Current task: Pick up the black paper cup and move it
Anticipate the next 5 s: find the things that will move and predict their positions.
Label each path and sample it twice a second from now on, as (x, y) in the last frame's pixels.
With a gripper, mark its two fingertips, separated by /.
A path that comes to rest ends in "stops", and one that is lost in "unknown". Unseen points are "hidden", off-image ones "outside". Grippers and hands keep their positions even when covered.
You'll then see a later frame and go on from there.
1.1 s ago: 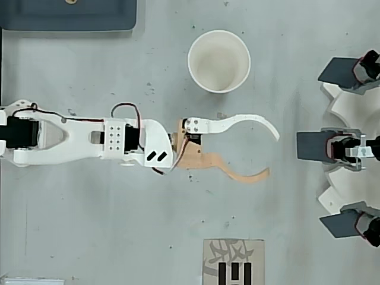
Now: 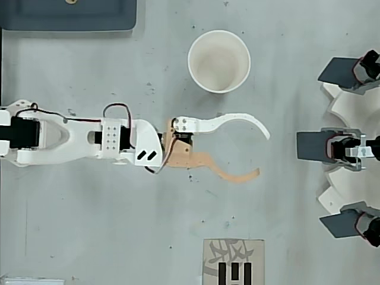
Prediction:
gripper: (244, 149)/(244, 139) (229, 148)/(230, 139) (208, 147)/(208, 135) (193, 147)/(194, 125) (187, 128)/(185, 94) (178, 108)/(171, 68) (175, 95)/(164, 53) (190, 90)/(179, 48) (208, 79)/(196, 38) (221, 75)/(209, 36) (228, 74)/(217, 35)

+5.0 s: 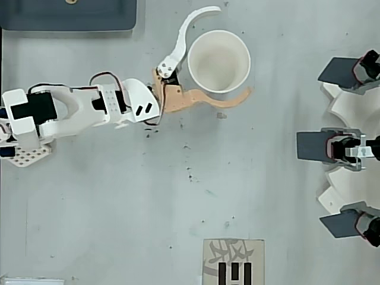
paper cup with white interior: (219, 62) (219, 62) (219, 62) (223, 67) (220, 69) (209, 70) (192, 75) (174, 87) (170, 103) (198, 118) (227, 133)
gripper: (228, 74)/(217, 35) (228, 73)/(217, 38) (227, 71)/(220, 47) (227, 71)/(224, 61) (227, 71)/(225, 64) (214, 74)/(212, 66) (198, 78)/(196, 70) (182, 89)/(180, 82) (179, 106)/(177, 97) (196, 135)/(196, 125) (228, 144)/(229, 133)

